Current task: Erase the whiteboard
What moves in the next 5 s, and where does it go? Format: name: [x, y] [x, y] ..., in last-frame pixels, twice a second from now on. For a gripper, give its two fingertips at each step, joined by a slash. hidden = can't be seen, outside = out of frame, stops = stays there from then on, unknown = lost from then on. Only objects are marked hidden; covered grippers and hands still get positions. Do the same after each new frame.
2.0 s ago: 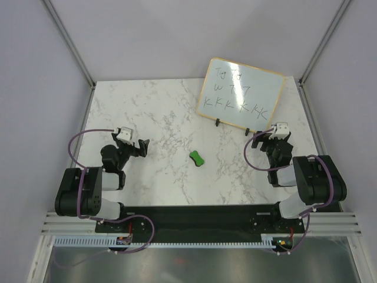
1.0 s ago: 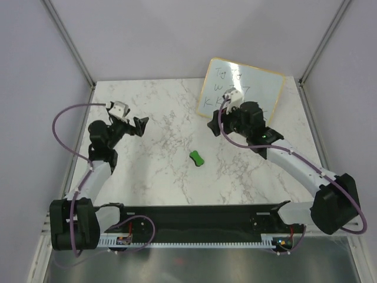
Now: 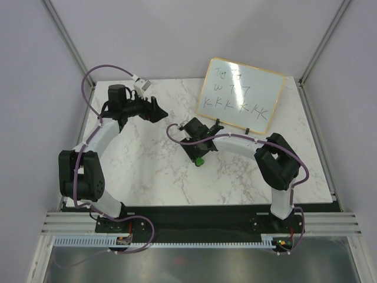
green eraser: [197, 158] [197, 158] [198, 157] [206, 152] hidden hidden hidden hidden hidden hidden hidden
robot's left gripper: [157, 108]/[168, 114] [160, 108]/[170, 115] [161, 108]/[171, 115] [167, 102]/[176, 108] [191, 86]/[201, 91] [198, 91]/[206, 94] [204, 95]/[206, 96] [204, 98]/[204, 98] stops
robot's right gripper: [191, 160]/[201, 153] [192, 160]/[199, 155] [194, 160]/[198, 157] [201, 155]/[205, 152] [234, 108]/[240, 107] [243, 102]/[249, 101] [242, 98]/[248, 97] [230, 80]/[235, 78] [214, 77]/[220, 75] [228, 78]/[234, 76] [228, 69]/[233, 68]

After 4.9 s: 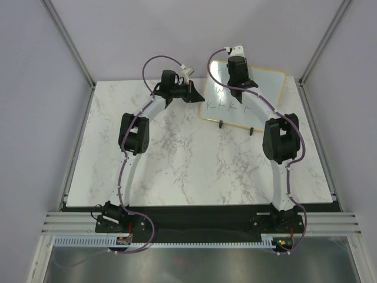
robot's right gripper: [239, 73]/[244, 72] [209, 72]/[214, 71] [244, 70]/[250, 70] [214, 68]/[219, 67] [223, 70]/[229, 70] [221, 66]/[226, 65] [212, 65]/[218, 64] [219, 78]/[224, 77] [223, 64]/[228, 63] [210, 91]/[215, 90] [259, 92]/[264, 92]

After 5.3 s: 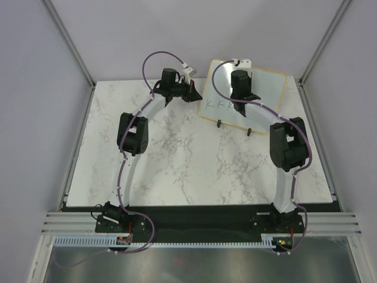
robot's right gripper: [242, 84]/[248, 84] [234, 88]/[239, 88] [247, 77]/[253, 78] [233, 84]/[238, 84] [253, 87]/[258, 88] [211, 100]/[216, 100] [248, 107]/[253, 108] [227, 101]/[232, 101] [226, 108]/[231, 108] [252, 105]/[258, 106] [246, 96]/[252, 97]

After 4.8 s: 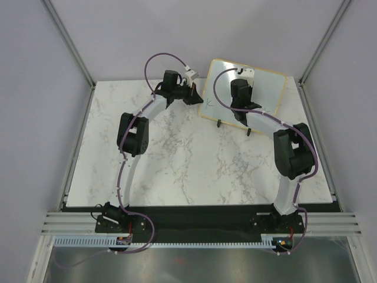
robot's right gripper: [242, 91]/[247, 92] [262, 111]/[267, 112] [252, 101]/[258, 102] [262, 113]/[267, 115] [260, 111]/[265, 112] [255, 107]/[260, 109] [268, 113]/[273, 115] [269, 100]/[274, 102] [270, 113]/[274, 115] [269, 113]/[273, 116] [267, 108]/[271, 111]

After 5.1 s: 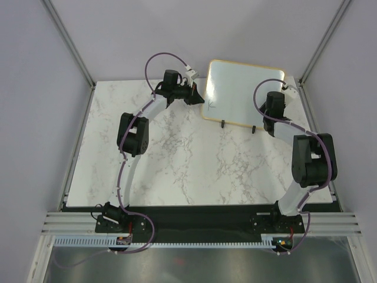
robot's left gripper: [204, 101]/[204, 101] [204, 101]/[204, 101] [204, 100]/[204, 100] [203, 100]/[203, 100] [199, 90]/[205, 94] [203, 99]/[205, 99] [205, 100]/[205, 100] stops
robot's right gripper: [266, 104]/[270, 107] [260, 99]/[265, 102] [217, 95]/[222, 94] [208, 104]/[213, 104] [212, 105]/[217, 105] [213, 105]/[218, 105] [210, 96]/[215, 96] [206, 94]/[211, 94] [206, 100]/[211, 100] [206, 107]/[211, 107] [209, 93]/[214, 93]

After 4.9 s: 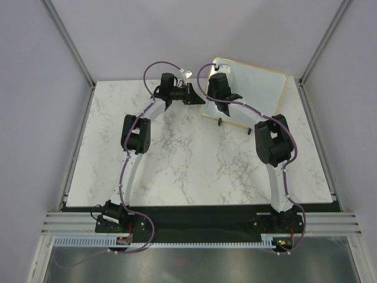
green eraser: hidden [208, 111] [208, 106] [210, 110] [210, 108] [208, 116] [212, 109] [219, 103] [205, 118] [215, 107] [212, 110]
robot's right gripper: [210, 91]/[215, 92] [208, 112]/[213, 111] [207, 101]/[212, 100] [210, 111]/[215, 111] [209, 105]/[214, 105] [206, 116]/[211, 116] [211, 109]/[216, 109] [218, 100]/[223, 100] [203, 117]/[208, 116] [214, 106]/[219, 105] [210, 108]/[215, 108]

